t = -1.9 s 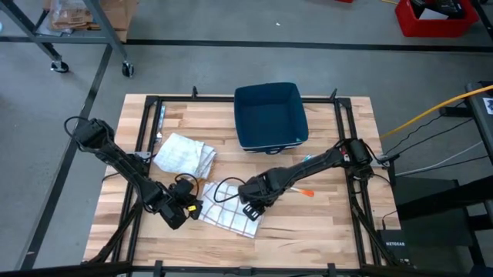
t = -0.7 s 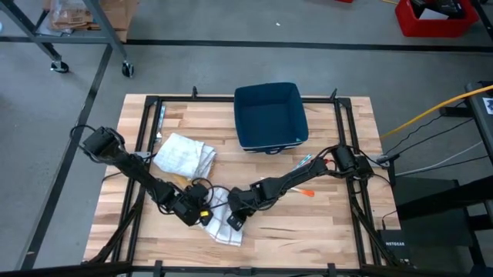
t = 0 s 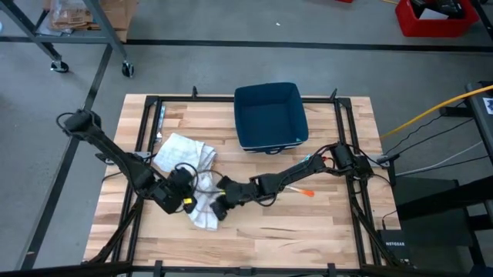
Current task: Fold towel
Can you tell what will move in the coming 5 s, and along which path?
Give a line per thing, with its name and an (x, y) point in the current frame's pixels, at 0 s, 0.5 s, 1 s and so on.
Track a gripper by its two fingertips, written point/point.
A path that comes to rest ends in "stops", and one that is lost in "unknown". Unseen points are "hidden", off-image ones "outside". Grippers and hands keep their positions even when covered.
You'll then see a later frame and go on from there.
checkered towel: (203, 200) (191, 175) (188, 160) (186, 155) (186, 155) (186, 157) (186, 159) (186, 160) (187, 162) (188, 167) (195, 181)
white towel: (184, 156) (184, 156) (184, 156) (184, 156) (184, 156) (184, 156) (184, 156) (184, 157) (185, 158) (187, 164) (193, 178)
yellow cloth: (186, 168) (186, 168) (186, 168) (186, 168) (185, 167) (183, 167) (182, 168) (182, 169) (182, 170) (184, 174) (190, 184)
robot's left gripper: (200, 193)/(200, 194) (186, 174)/(186, 174) (172, 156)/(172, 157) (171, 148)/(171, 149) (167, 145)/(169, 146) (167, 145)/(172, 146) (163, 140)/(168, 142) (178, 151)/(181, 153) (178, 163)/(181, 164) (182, 170)/(185, 172) (191, 179)/(194, 181)
robot's right gripper: (211, 206)/(212, 205) (198, 176)/(198, 176) (196, 152)/(196, 152) (200, 155)/(201, 155) (199, 159)/(204, 157) (197, 171)/(200, 169) (202, 168)/(206, 166) (204, 170)/(208, 169) (202, 185)/(206, 182) (194, 163)/(198, 160) (204, 171)/(209, 168)

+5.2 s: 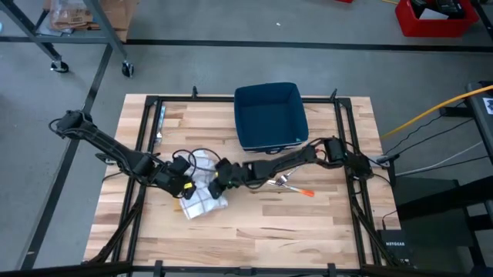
checkered towel: (197, 187) (194, 194) stops
robot's left gripper: (192, 181)/(194, 183) (194, 182)/(196, 185) (189, 191)/(191, 193) (185, 194)/(187, 196) (183, 198)/(186, 200) (180, 181)/(182, 183) (178, 171)/(181, 173) (180, 169)/(183, 170) (183, 169)/(186, 171) (182, 170)/(184, 173) (169, 171)/(174, 177)
robot's right gripper: (210, 185)/(215, 181) (207, 189)/(211, 185) (206, 179)/(211, 174) (207, 176)/(212, 172) (205, 173)/(209, 169) (200, 187)/(203, 182) (206, 195)/(210, 190) (214, 200)/(217, 194) (211, 189)/(215, 184) (213, 189)/(217, 183) (222, 187)/(225, 181)

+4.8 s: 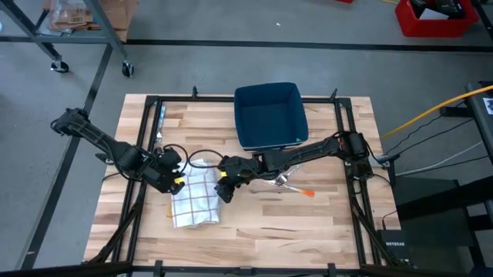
checkered towel: (194, 195) (194, 195) (194, 195) (194, 195) (194, 195) (194, 195) (194, 195) (194, 195) (203, 200) (209, 203) (211, 204)
white towel: (195, 192) (195, 192) (195, 192) (195, 192) (195, 192) (195, 192) (195, 192) (195, 192) (203, 197) (209, 200) (211, 201)
yellow cloth: (188, 197) (188, 197) (188, 197) (188, 197) (188, 197) (188, 197) (188, 197) (188, 197) (197, 203) (203, 207) (204, 207)
robot's left gripper: (181, 168)/(185, 175) (150, 165)/(154, 171) (140, 157)/(142, 161) (140, 154)/(141, 159) (140, 157)/(142, 160) (153, 169)/(157, 172) (157, 170)/(162, 174) (157, 175)/(163, 180) (166, 180)/(172, 184) (175, 194)/(180, 198) (176, 193)/(181, 198)
robot's right gripper: (214, 188)/(217, 183) (250, 167)/(254, 160) (298, 143)/(301, 135) (302, 145)/(304, 138) (333, 144)/(336, 138) (325, 154)/(327, 150) (297, 174)/(296, 172) (291, 168)/(291, 165) (279, 170)/(280, 168) (255, 194)/(256, 190) (235, 195)/(236, 191)

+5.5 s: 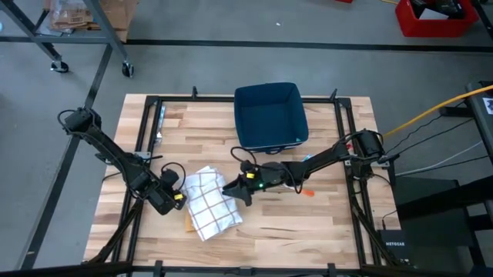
checkered towel: (212, 204) (212, 204) (213, 205) (215, 206) (214, 206) (212, 208) (212, 209) (215, 211) (217, 215) stops
white towel: (212, 201) (212, 201) (213, 202) (215, 203) (214, 204) (212, 205) (212, 207) (215, 209) (217, 213) stops
yellow cloth: (205, 208) (205, 208) (206, 208) (208, 209) (209, 209) hidden hidden hidden (211, 217) (212, 221) (213, 220)
robot's left gripper: (175, 195)/(180, 198) (179, 204)/(184, 207) (182, 203)/(188, 205) (188, 207)/(194, 208) (197, 205)/(202, 206) (204, 202)/(207, 202) (207, 204)/(208, 204) (203, 208)/(206, 209) (199, 215)/(201, 216) (196, 223)/(199, 223) (199, 221)/(202, 221)
robot's right gripper: (223, 192)/(223, 188) (232, 196)/(234, 192) (236, 196)/(240, 193) (230, 200)/(234, 198) (224, 203)/(228, 201) (220, 208)/(222, 206) (218, 205)/(218, 204) (222, 211)/(225, 208) (225, 211)/(229, 209) (229, 205)/(233, 203) (227, 210)/(230, 207)

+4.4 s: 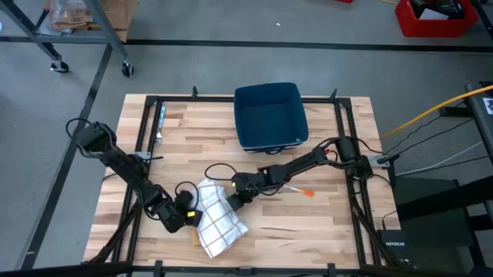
checkered towel: (217, 218) (218, 218) (221, 215) (225, 212) (223, 199) (222, 191) (225, 180) (232, 165) (239, 150) (246, 127) (266, 108)
white towel: (217, 215) (218, 215) (221, 213) (225, 210) (223, 198) (222, 189) (225, 178) (231, 163) (238, 148) (246, 125) (265, 106)
yellow cloth: (212, 221) (213, 221) (216, 218) (220, 215) (221, 206) hidden hidden hidden (243, 142) (250, 123) (268, 105)
robot's left gripper: (196, 222)/(198, 222) (198, 222)/(201, 222) (206, 215)/(209, 215) (215, 211)/(217, 211) (220, 198)/(220, 198) (222, 188)/(222, 188) (225, 177)/(225, 177) (228, 165)/(228, 165) (240, 147)/(240, 147) (247, 124)/(247, 124) (264, 107)/(264, 107)
robot's right gripper: (230, 206)/(233, 203) (229, 208)/(232, 206) (223, 208)/(226, 206) (220, 204)/(223, 202) (214, 195)/(215, 195) (214, 187)/(215, 186) (214, 175)/(215, 174) (216, 166)/(216, 165) (226, 145)/(227, 144) (236, 119)/(236, 119) (255, 100)/(256, 100)

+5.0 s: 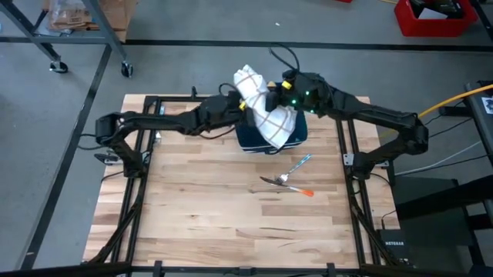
checkered towel: (266, 108) (281, 95) (272, 108) (263, 120) (254, 125) (248, 126) (242, 127) stops
white towel: (265, 106) (280, 93) hidden hidden hidden hidden hidden hidden hidden hidden hidden
yellow cloth: (268, 105) hidden hidden (257, 123) (248, 127) (242, 129) (237, 130) stops
blue fabric basket: (270, 118) (270, 118) (267, 119) (260, 121) (251, 125) (247, 127) stops
robot's left gripper: (264, 107)/(264, 107) (278, 95)/(278, 95) (271, 104)/(271, 104) (256, 123)/(256, 123) (246, 129)/(248, 131) (241, 123)/(245, 125) (221, 125)/(224, 127) (210, 107)/(214, 110) (213, 121)/(216, 124) (206, 133)/(208, 138) (193, 133)/(195, 137)
robot's right gripper: (255, 100)/(256, 100) (274, 88)/(275, 88) (273, 99)/(274, 99) (263, 120)/(264, 120) (256, 127)/(259, 126) (256, 127)/(261, 124) (256, 126)/(262, 123) (259, 121)/(264, 118) (246, 117)/(251, 113) (241, 130)/(246, 127) (239, 120)/(243, 117)

